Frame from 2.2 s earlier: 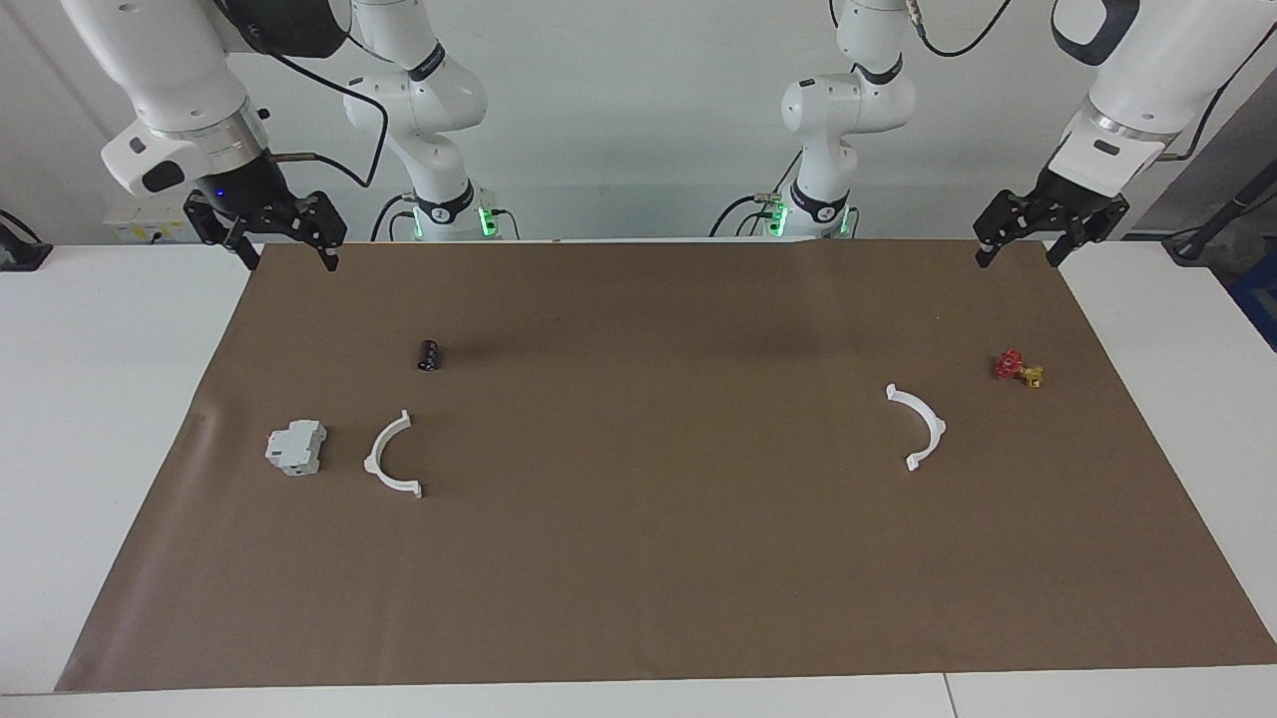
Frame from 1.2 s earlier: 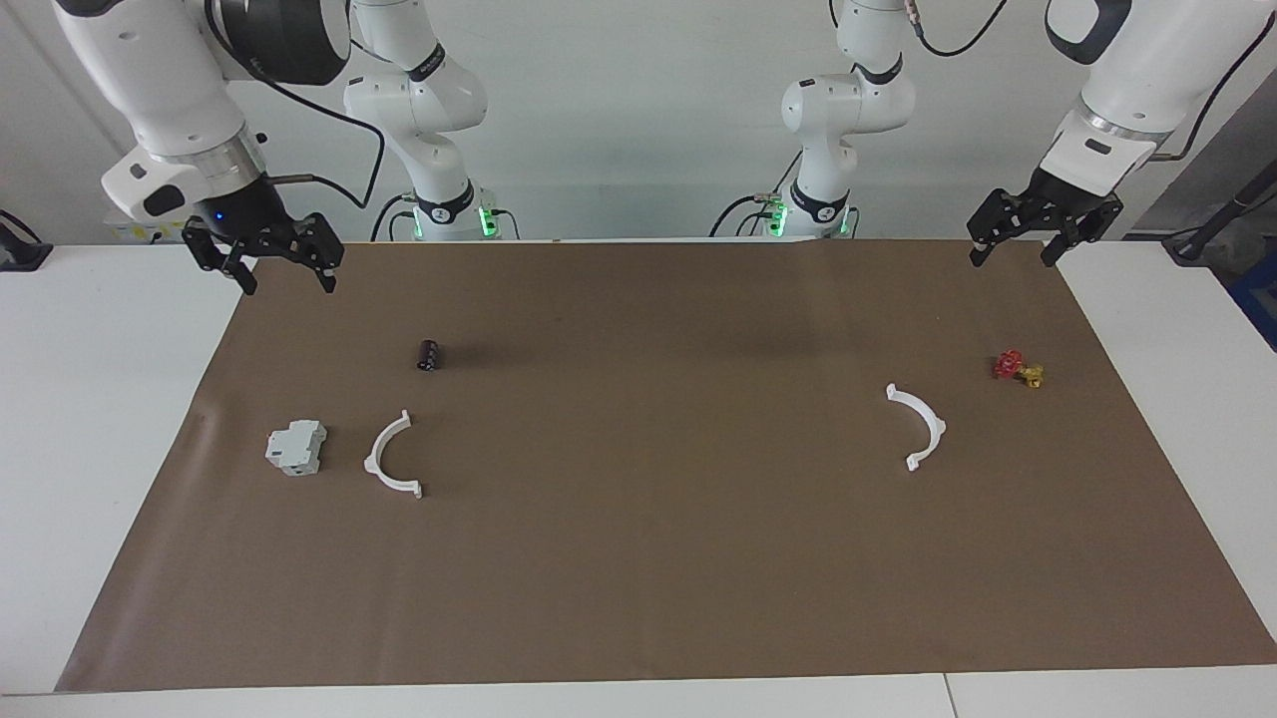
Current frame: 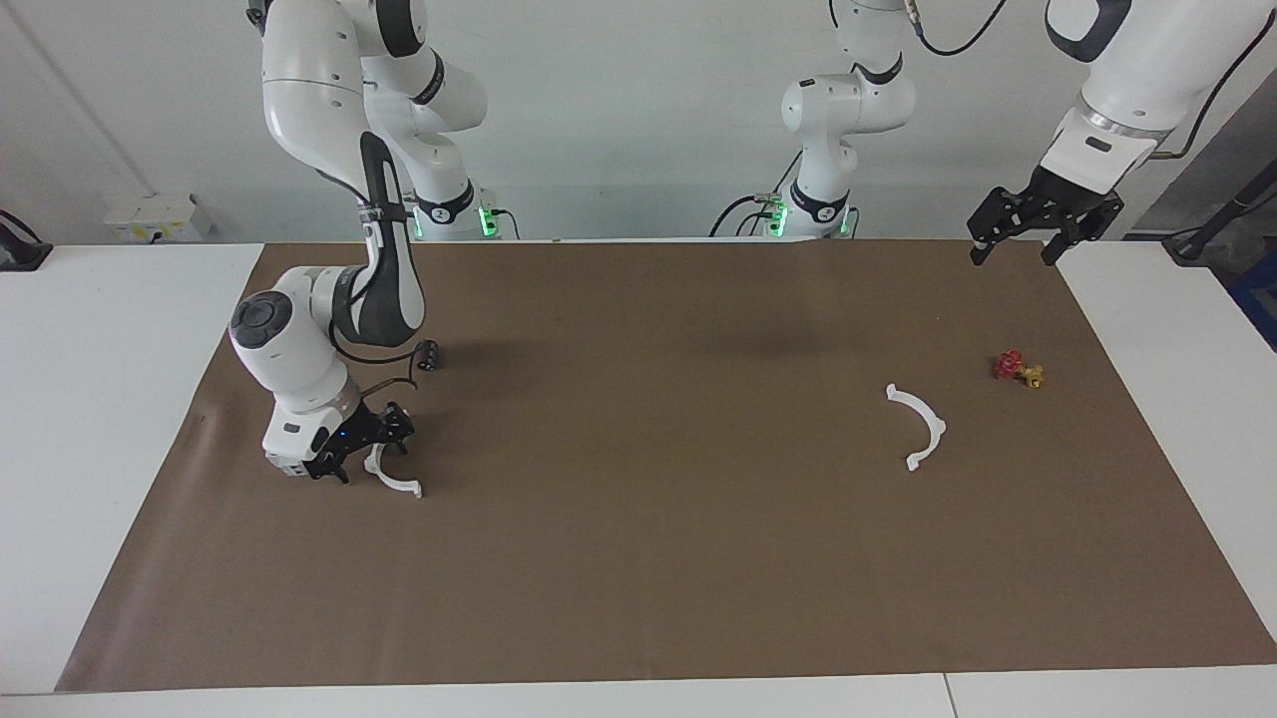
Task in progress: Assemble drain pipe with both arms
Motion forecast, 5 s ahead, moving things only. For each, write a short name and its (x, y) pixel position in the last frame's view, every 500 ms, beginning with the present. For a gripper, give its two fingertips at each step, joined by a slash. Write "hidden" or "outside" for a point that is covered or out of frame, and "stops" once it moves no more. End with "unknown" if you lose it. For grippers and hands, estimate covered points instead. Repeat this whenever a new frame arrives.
white half-ring pipe clamp: (391, 455) (392, 453) (404, 448) (455, 438) (538, 428) (616, 419) (641, 417) stops
robot's right gripper: (346, 478)/(400, 452) (354, 478)/(395, 458) (372, 471)/(384, 465) (425, 458)/(438, 453) (518, 437)/(531, 434) (593, 428)/(606, 426) (619, 426)/(632, 425) (625, 428)/(637, 427) (621, 429)/(639, 426) (597, 421)/(651, 414) (482, 401)/(545, 400)

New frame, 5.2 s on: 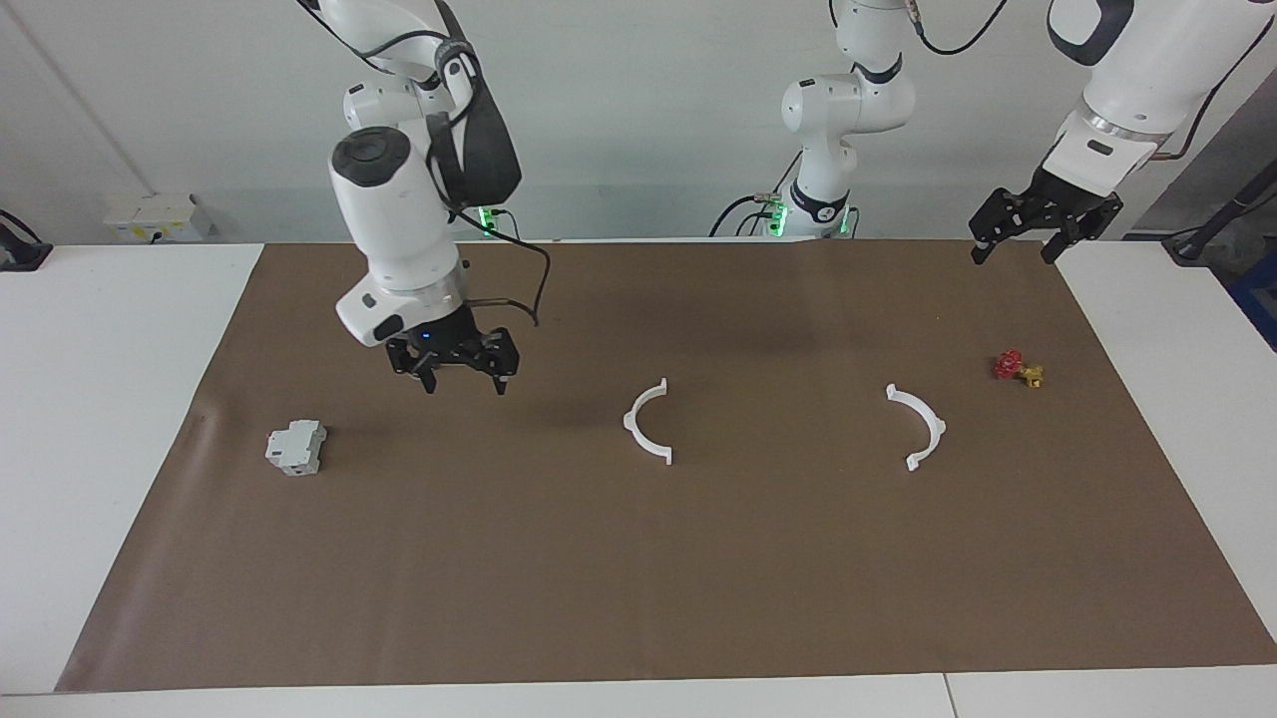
robot's left gripper: (983, 258)/(1048, 256) (974, 261)/(1038, 259) (956, 310)/(1007, 296) (934, 338)/(982, 323) (923, 368)/(969, 353) (919, 380)/(963, 364) (922, 396)/(964, 379) (902, 407)/(938, 387) (886, 409)/(922, 390) (894, 411)/(930, 392) (913, 411)/(951, 394)
robot's right gripper: (434, 389)/(499, 390) (303, 324)/(371, 328) (248, 263)/(320, 272) stops

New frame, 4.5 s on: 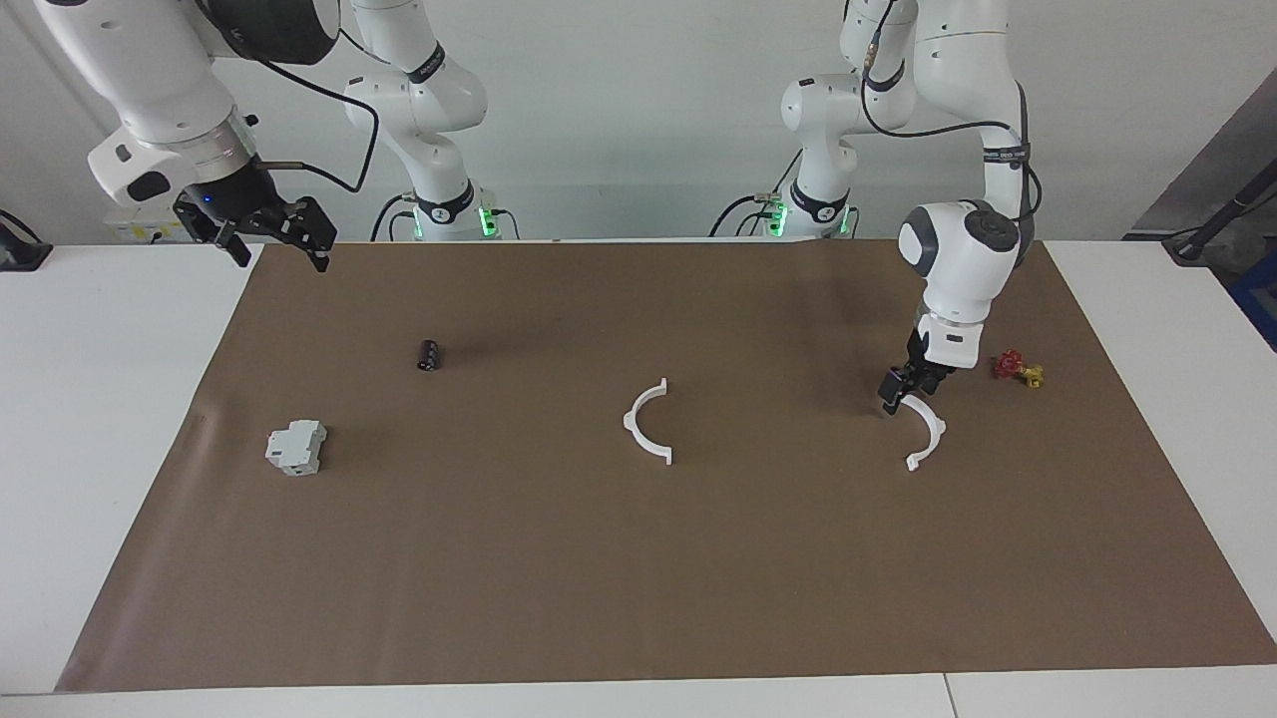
white half-ring pipe clamp: (918, 427) (918, 427) (918, 427) (918, 427) (920, 423) (894, 423) (856, 423) (810, 420) (759, 424) (726, 424) (710, 421)
robot's left gripper: (893, 411)/(929, 392) (912, 411)/(950, 394) (913, 410)/(947, 394) (911, 411)/(941, 395) (920, 409)/(927, 405) (904, 409)/(907, 407) (858, 409)/(861, 407) (807, 404)/(810, 403) (753, 410)/(755, 408) (729, 410)/(731, 408) (705, 401)/(708, 399)

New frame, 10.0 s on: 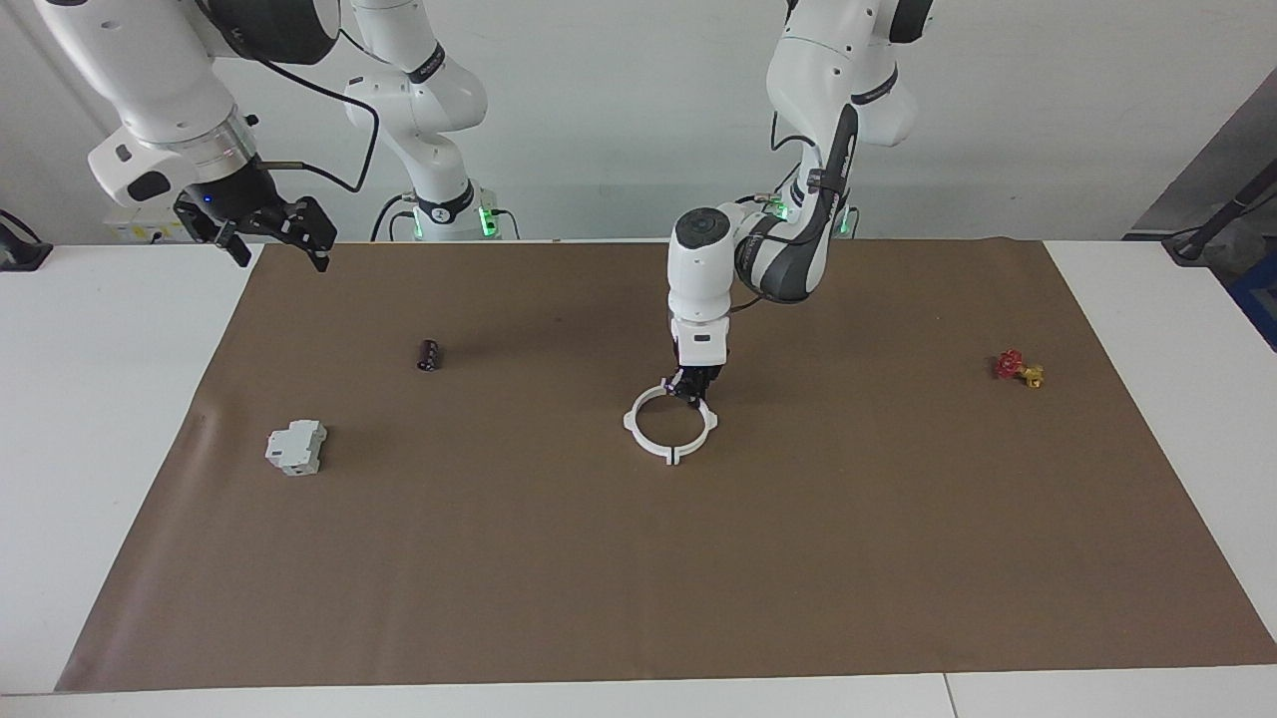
robot's left gripper: (694, 406)/(698, 403) (690, 411)/(701, 401) (695, 409)/(710, 396) (746, 386)/(783, 359) (859, 370)/(912, 347) (973, 324)/(1031, 306) (1009, 302)/(1071, 289) (995, 322)/(1055, 309) (957, 336)/(1014, 327) (949, 318)/(1009, 311) (960, 304)/(1022, 298)

